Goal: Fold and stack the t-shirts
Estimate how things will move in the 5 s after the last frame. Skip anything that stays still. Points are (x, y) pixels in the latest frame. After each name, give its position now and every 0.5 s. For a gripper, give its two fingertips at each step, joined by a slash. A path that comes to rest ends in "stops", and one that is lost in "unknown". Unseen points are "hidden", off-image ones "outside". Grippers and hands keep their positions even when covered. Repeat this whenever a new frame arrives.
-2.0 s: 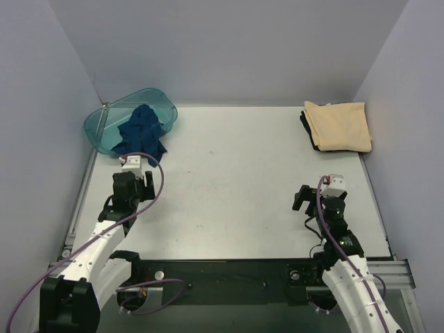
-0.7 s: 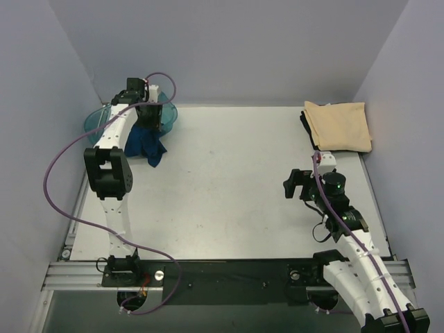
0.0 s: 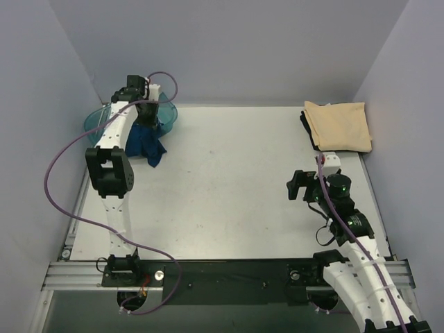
blue t-shirt: (143, 134) (136, 98) (174, 142) (226, 211) (227, 213) (227, 213) (232, 207) (237, 198) (243, 193) (243, 192) (244, 188)
robot's left gripper: (155, 128)/(155, 128) (115, 43)/(115, 43) (180, 94)/(180, 94) (247, 152)/(256, 164) (183, 132)/(199, 139) (177, 202)/(184, 217) (187, 227)/(188, 245) (182, 192)/(182, 192) (202, 184)/(204, 191) (201, 206)/(202, 217) (197, 196)/(197, 196)
robot's right gripper: (287, 183)/(314, 181) (290, 161)/(317, 159) (282, 157)/(307, 152) (274, 172)/(296, 174) (250, 184)/(272, 186) (229, 180)/(249, 171) (239, 181)/(240, 180) (287, 163)/(289, 163) (292, 173)/(294, 173) (290, 172)/(293, 172) (296, 166)/(299, 166)

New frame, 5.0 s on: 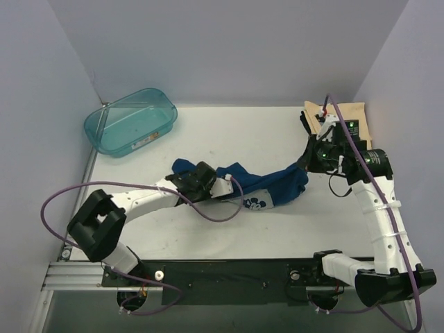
blue t-shirt: (244, 187) (233, 171) (237, 197) (229, 143) (232, 86) (231, 174) (238, 193) (240, 194) (242, 191) (240, 184) (237, 176)
folded tan t-shirt: (338, 127) (338, 127) (338, 127) (338, 127) (338, 127) (338, 127) (338, 127) (338, 127) (338, 125) (337, 121) (336, 117)
folded black t-shirt: (333, 128) (333, 128) (333, 128) (333, 128) (333, 128) (333, 128) (333, 128) (333, 128) (333, 127) (333, 123) (333, 119)
robot's left gripper: (195, 193)/(195, 193) (155, 136)/(155, 136) (123, 122)/(123, 122) (149, 82)/(149, 82) (150, 76)/(150, 76) (180, 185)/(179, 206) (155, 212)/(155, 229) (153, 209)/(153, 213) (148, 213)/(148, 213) (145, 219)/(145, 219) (153, 219)/(153, 219)
robot's right gripper: (297, 164)/(300, 164) (333, 142)/(336, 141) (346, 163)/(349, 162) (306, 76)/(309, 76) (324, 59)/(326, 60) (287, 205)/(288, 206) (290, 218)/(292, 219) (279, 238)/(301, 250) (305, 184)/(326, 197) (305, 171)/(306, 173) (300, 146)/(312, 153)

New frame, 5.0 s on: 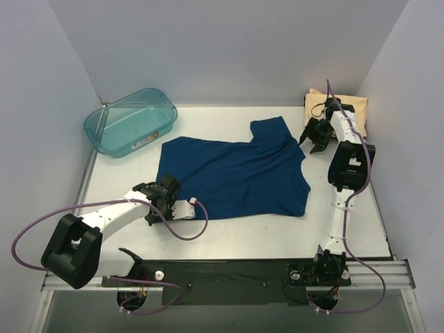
blue t-shirt: (237, 176) (237, 176) (232, 178) (233, 187) (242, 179) (265, 122) (284, 84) (257, 157) (246, 190) (246, 190) (247, 187)
robot's left gripper: (154, 219)/(154, 219) (152, 217)/(152, 217) (147, 219)/(147, 219) (139, 225)/(139, 225) (141, 210)/(141, 210) (149, 52)/(149, 52) (150, 81)/(150, 81) (158, 195)/(156, 217) (156, 222)/(154, 235) (156, 227)/(156, 227) (164, 193)/(164, 193)
robot's right gripper: (299, 145)/(310, 151) (288, 179)/(302, 184) (295, 195)/(297, 196) (303, 222)/(305, 223) (306, 207)/(308, 208) (356, 64)/(357, 66) (349, 73)/(351, 74) (295, 204)/(296, 205) (296, 222)/(298, 223) (301, 223)/(303, 224) (306, 206)/(308, 207)

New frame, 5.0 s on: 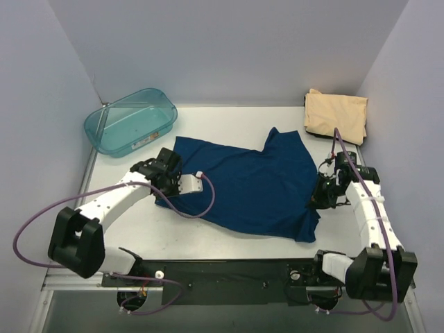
blue t-shirt: (247, 187) (248, 180) (248, 179) (248, 179) (248, 179) (248, 179) (240, 190) (234, 198) stops
robot's left gripper: (164, 193)/(164, 193) (170, 174)/(170, 174) (166, 175)/(166, 175) (159, 154)/(167, 172) (171, 189)/(169, 208) (175, 194)/(175, 194) (160, 210)/(160, 210) (154, 222)/(151, 234) (153, 197)/(153, 199) (147, 216)/(147, 217) (148, 180)/(157, 191)
robot's right gripper: (306, 206)/(308, 207) (308, 184)/(311, 184) (306, 174)/(308, 174) (307, 164)/(328, 171) (314, 206)/(327, 221) (310, 223)/(312, 230) (323, 226)/(323, 228) (330, 223)/(332, 236) (297, 196)/(299, 197) (299, 219)/(300, 221) (303, 165)/(310, 170)

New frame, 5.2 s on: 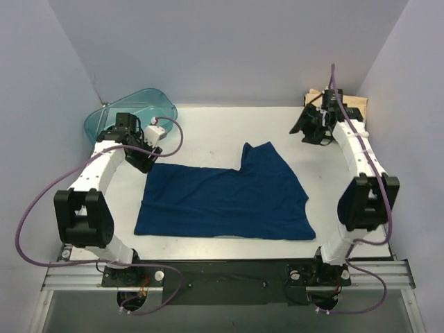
blue t-shirt: (232, 200) (232, 200) (232, 200) (231, 199) (228, 197) (224, 202) (221, 210) stops
robot's left gripper: (140, 162)/(151, 170) (142, 165)/(154, 170) (148, 160)/(156, 167) (161, 154)/(160, 164) (157, 165)/(157, 165) (146, 167)/(146, 167) (143, 208)/(143, 208) (143, 200)/(143, 208) (197, 161)/(199, 169) (259, 197)/(261, 204) (267, 200)/(268, 201)
robot's right gripper: (291, 133)/(303, 140) (269, 138)/(280, 144) (265, 147)/(267, 148) (267, 137)/(269, 138) (269, 133)/(271, 134) (281, 166)/(283, 167) (288, 211)/(290, 212) (285, 221)/(287, 223) (283, 227)/(285, 228) stops

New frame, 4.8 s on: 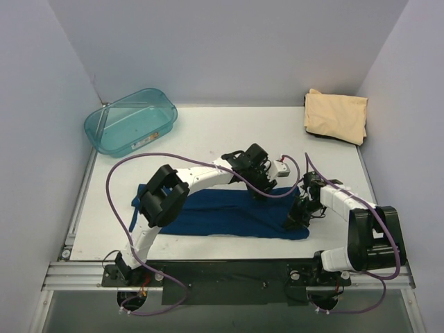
robot's left gripper: (265, 196)/(266, 200) (266, 199)/(267, 203) (265, 202)/(265, 202) (262, 197)/(262, 197) (252, 203)/(252, 203) (249, 195)/(249, 195) (247, 195)/(247, 195) (247, 195)/(247, 195) (247, 194)/(247, 194) (247, 201)/(247, 201) (247, 204)/(247, 204)
robot's right gripper: (281, 228)/(283, 229) (282, 228)/(284, 229) (282, 227)/(284, 228) (286, 224)/(288, 225) (282, 223)/(284, 224) (284, 204)/(291, 208) (286, 210)/(297, 216) (286, 220)/(288, 221) (286, 226)/(288, 228) (286, 233)/(289, 235) (288, 199)/(298, 205)

